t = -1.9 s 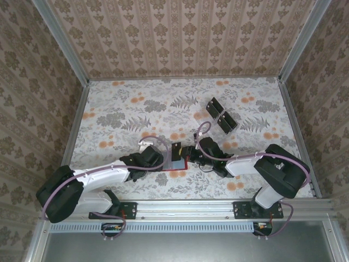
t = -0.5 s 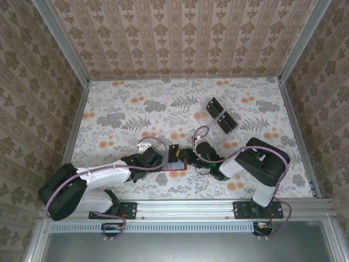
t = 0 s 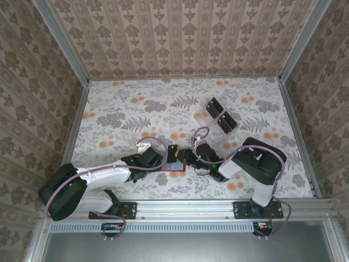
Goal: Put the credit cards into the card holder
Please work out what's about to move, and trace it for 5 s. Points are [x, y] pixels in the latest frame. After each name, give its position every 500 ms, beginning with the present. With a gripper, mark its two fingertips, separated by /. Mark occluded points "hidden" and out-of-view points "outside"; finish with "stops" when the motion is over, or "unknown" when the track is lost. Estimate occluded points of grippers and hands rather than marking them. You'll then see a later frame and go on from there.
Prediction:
black credit card: [172, 154] [172, 156] [172, 158] [172, 159] [172, 160] [169, 160] [165, 160] [164, 160] stops
robot's left gripper: [136, 159]/[155, 160] [135, 160]/[155, 160] [135, 160]/[154, 161] [135, 160]/[155, 161] [136, 160]/[155, 160] [136, 160]/[155, 160] [135, 160]/[155, 160] [127, 160]/[147, 158] [126, 164]/[145, 162] [128, 164]/[147, 162] [129, 164]/[148, 162]
robot's right gripper: [176, 154]/[176, 154] [176, 156]/[176, 156] [176, 158]/[176, 158] [176, 159]/[176, 159] [176, 160]/[176, 160] [173, 160]/[173, 160] [167, 159]/[170, 160] [167, 156]/[172, 157] [172, 158]/[172, 158] [168, 158]/[169, 158] [165, 158]/[165, 158]

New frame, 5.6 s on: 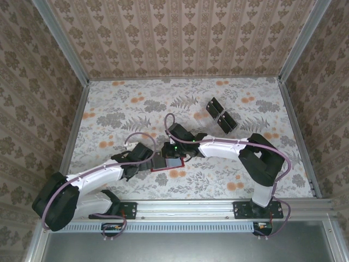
robot's left gripper: [127, 163]/[146, 160] [125, 164]/[145, 161] [125, 165]/[145, 162] [129, 158]/[148, 154] [139, 156]/[156, 152] [145, 156]/[161, 152] [147, 155]/[163, 152] [149, 155]/[165, 152] [154, 149]/[169, 147] stops
robot's right gripper: [163, 154]/[164, 154] [166, 159]/[166, 159] [164, 162]/[164, 162] [173, 148]/[180, 148] [181, 155]/[189, 155] [183, 156]/[188, 156] [183, 157]/[186, 157] [182, 157]/[185, 157] [180, 157]/[186, 157] [187, 154]/[193, 154] [190, 154]/[192, 154]

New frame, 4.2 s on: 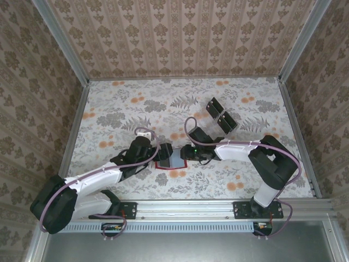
robot's left gripper: [154, 149]/[170, 147] [158, 146]/[174, 144] [150, 151]/[166, 148] [149, 155]/[166, 152] [151, 155]/[167, 152] [153, 151]/[169, 148] [167, 147]/[183, 146] [173, 151]/[189, 151] [170, 149]/[187, 148] [152, 143]/[169, 140] [141, 162]/[159, 160]
robot's right gripper: [183, 155]/[190, 155] [189, 154]/[193, 154] [189, 154]/[190, 154] [188, 155]/[188, 155] [187, 156]/[188, 156] [186, 155]/[186, 155] [185, 155]/[185, 155] [191, 150]/[197, 152] [197, 148]/[200, 149] [178, 156]/[178, 156] [175, 152]/[175, 152]

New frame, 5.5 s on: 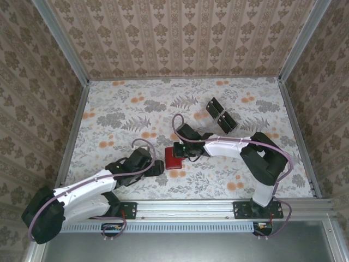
robot's left gripper: [142, 166]/[160, 165] [148, 164]/[166, 165] [151, 163]/[169, 164] stops
robot's right gripper: [175, 153]/[175, 153] [174, 152]/[174, 152] [174, 153]/[174, 153] [175, 152]/[175, 152] [178, 143]/[184, 144] [184, 149]/[188, 149] [185, 151]/[188, 151] [186, 152]/[188, 152] [186, 152]/[188, 152] [187, 153]/[187, 153] [182, 152]/[182, 152]

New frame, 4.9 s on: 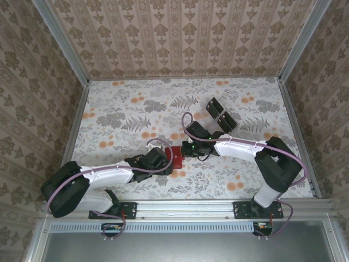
robot's left gripper: [150, 163]/[168, 165] [150, 163]/[169, 165] [150, 163]/[169, 165] [150, 163]/[169, 165] [150, 163]/[169, 164] [150, 163]/[168, 164] [138, 156]/[156, 153] [143, 151]/[161, 150] stops
robot's right gripper: [183, 152]/[183, 152] [178, 154]/[178, 154] [176, 155]/[176, 155] [175, 155]/[175, 155] stops

